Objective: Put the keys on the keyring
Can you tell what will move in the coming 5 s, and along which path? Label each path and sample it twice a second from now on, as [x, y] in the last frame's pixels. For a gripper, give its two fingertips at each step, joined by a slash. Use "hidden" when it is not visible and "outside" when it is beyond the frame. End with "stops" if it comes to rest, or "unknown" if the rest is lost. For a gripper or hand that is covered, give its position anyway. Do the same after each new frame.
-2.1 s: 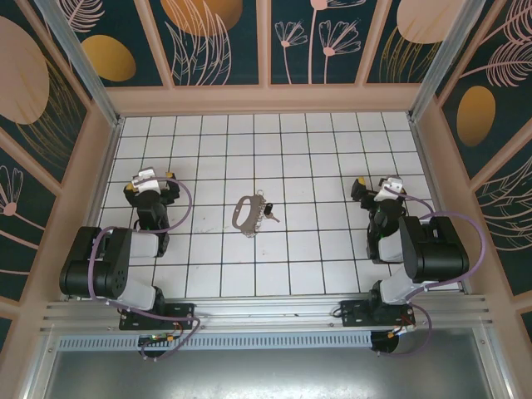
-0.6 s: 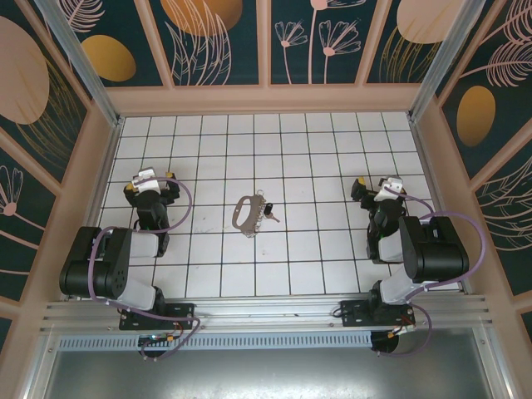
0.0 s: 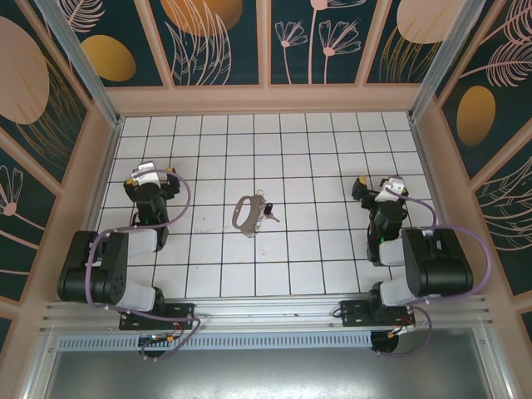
robot's left gripper: [136, 177]/[166, 170] [133, 168]/[162, 157] [194, 186]/[218, 184] [227, 218]/[244, 220] [245, 229]/[255, 232] [249, 232]/[258, 235] [244, 227]/[256, 232] [240, 234]/[251, 241] [238, 235]/[246, 242] [240, 235]/[245, 240] [244, 239]/[244, 239]
robot's right gripper: [365, 177]/[394, 183] [352, 163]/[381, 169] [314, 193]/[340, 193] [303, 209]/[327, 207] stops

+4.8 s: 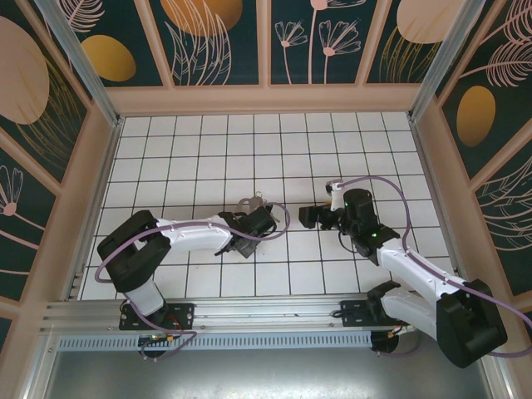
metal key holder with rings: [249, 214] [251, 216] [255, 217] [264, 225] [269, 219] [276, 220] [282, 222] [286, 225] [290, 225] [292, 229] [290, 230]
key with black tag: [270, 212] [270, 212] [270, 212] [280, 218] [282, 219] hidden hidden [282, 219] hidden hidden hidden
robot's left gripper: [243, 238]/[244, 239] [249, 238]/[249, 238] [259, 224]/[259, 224] [263, 216]/[263, 216] [271, 208]/[271, 208] [277, 201]/[277, 201] [281, 203]/[281, 203] [286, 208]/[286, 208] [290, 212]/[290, 212] [291, 218]/[291, 218] [290, 219]/[290, 219]
robot's right gripper: [301, 209]/[325, 204] [302, 208]/[326, 203] [300, 205]/[322, 197] [301, 199]/[321, 191] [303, 195]/[317, 188] [300, 197]/[313, 187] [303, 197]/[316, 184] [301, 202]/[311, 189] [296, 216]/[302, 200] [293, 218]/[297, 205] [291, 219]/[293, 212]

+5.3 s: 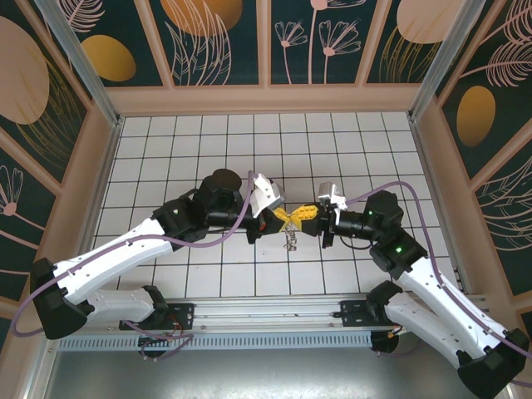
metal key holder with rings: [288, 230] [284, 231] [279, 232] [280, 235] [283, 236] [285, 237] [287, 239] [284, 242] [289, 238] stops
robot's left gripper: [290, 220]/[290, 220] [286, 213]/[290, 223] [278, 207]/[282, 217] [281, 214]/[283, 221] [283, 222]/[283, 222] [283, 223]/[284, 229] [285, 227]/[285, 227] [285, 229]/[285, 229] [289, 225]/[289, 225] stops
robot's right gripper: [292, 217]/[292, 217] [292, 214]/[292, 214] [286, 217]/[286, 217] [286, 221]/[286, 221] [287, 222]/[287, 222] [285, 224]/[285, 224] [285, 223]/[285, 223] [298, 230]/[304, 211] [293, 230]/[296, 219] [292, 225]/[294, 218] [291, 222]/[291, 222]

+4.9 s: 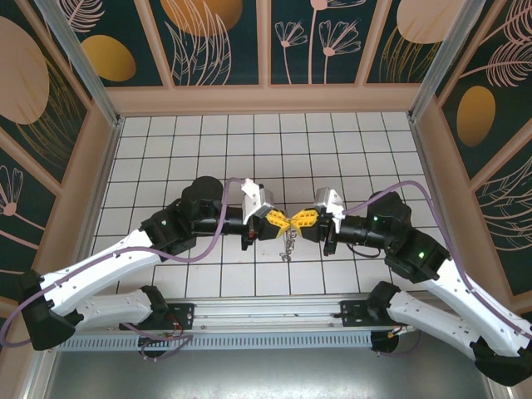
metal key holder with rings: [288, 239] [287, 238] [283, 236] [280, 238] [281, 238] [282, 241] [281, 242] [286, 240] [281, 238] [277, 242] [268, 245]
robot's left gripper: [289, 225]/[289, 225] [286, 219]/[288, 227] [280, 219]/[282, 226] [277, 217]/[279, 225] [281, 222]/[283, 230] [282, 230]/[282, 230] [280, 228]/[280, 228] [283, 227]/[283, 227] [283, 225]/[283, 225] [281, 229]/[281, 230] [280, 229]/[280, 229]
robot's right gripper: [291, 222]/[291, 222] [290, 221]/[290, 221] [290, 221]/[290, 221] [288, 227]/[288, 227] [287, 229]/[287, 229] [287, 228]/[287, 228] [295, 232]/[300, 216] [287, 229]/[290, 218] [287, 225]/[287, 225] [284, 229]/[284, 229] [284, 232]/[287, 220]

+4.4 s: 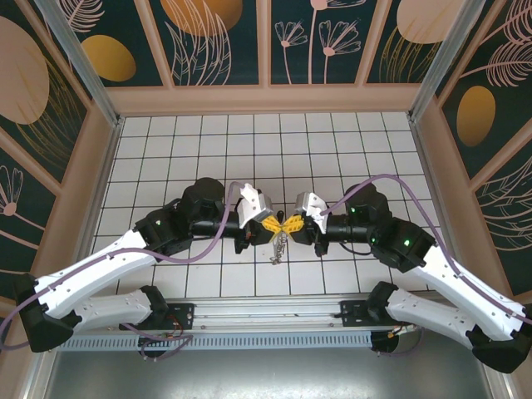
metal key holder with rings: [278, 242] [270, 244] [261, 246] [253, 249] [249, 247] [245, 246] [246, 246] [247, 245] [247, 245] [248, 246] [252, 243]
key with black tag: [282, 219] [282, 219] [282, 219] [282, 219] hidden hidden hidden hidden hidden hidden [289, 229]
robot's left gripper: [281, 228]/[281, 230] [281, 230]/[281, 230] [270, 228]/[270, 228] [250, 236]/[250, 236] [246, 236]/[246, 236] [243, 236]/[243, 236] [243, 236]/[243, 236] [244, 236]/[244, 236] [244, 235]/[244, 235] stops
robot's right gripper: [284, 228]/[284, 228] [284, 231]/[285, 225] [291, 225]/[304, 206] [297, 212]/[314, 204] [276, 223]/[295, 217] [272, 224]/[284, 220] [272, 224]/[281, 222] [273, 223]/[280, 221] [277, 222]/[279, 222] [284, 226]/[284, 226] [287, 223]/[287, 223]

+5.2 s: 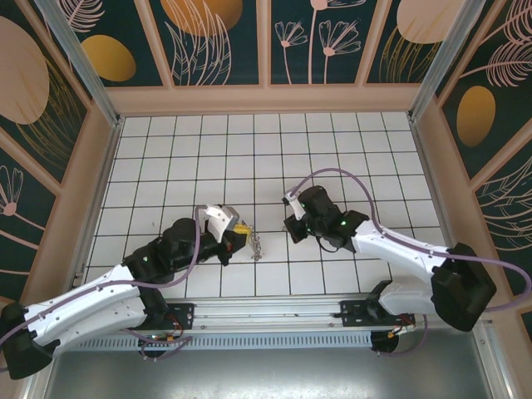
key with black tag: [289, 229] [281, 231] [273, 233] [270, 232] [267, 230] [264, 229] [261, 228] [260, 226] [261, 226] [266, 221] [266, 225]
robot's right gripper: [287, 222]/[287, 222] [282, 224]/[282, 224] [274, 230]/[274, 230] [267, 230]/[267, 230] [265, 225]/[265, 225] [264, 225]/[264, 225] [263, 223]/[263, 223] [261, 222]/[261, 222] [263, 221]/[263, 221] [266, 215]/[266, 215] [268, 221]/[268, 221]

